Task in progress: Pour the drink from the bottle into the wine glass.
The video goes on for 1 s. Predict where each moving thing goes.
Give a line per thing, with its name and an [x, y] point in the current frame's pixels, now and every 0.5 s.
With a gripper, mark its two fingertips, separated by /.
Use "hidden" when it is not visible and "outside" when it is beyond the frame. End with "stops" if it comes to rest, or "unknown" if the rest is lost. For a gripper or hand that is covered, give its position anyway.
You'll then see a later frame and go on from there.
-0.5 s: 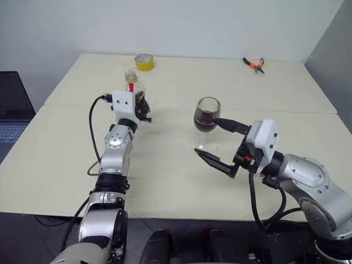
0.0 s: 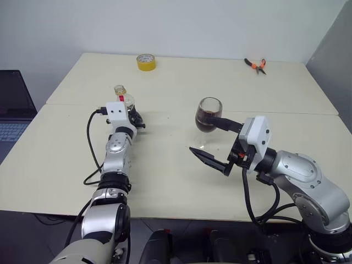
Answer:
left gripper: [118, 107]/[135, 108] [113, 115]/[134, 115] [109, 122]/[134, 122]
right gripper: [189, 147]/[206, 119] [199, 154]/[216, 129] [208, 160]/[226, 139]

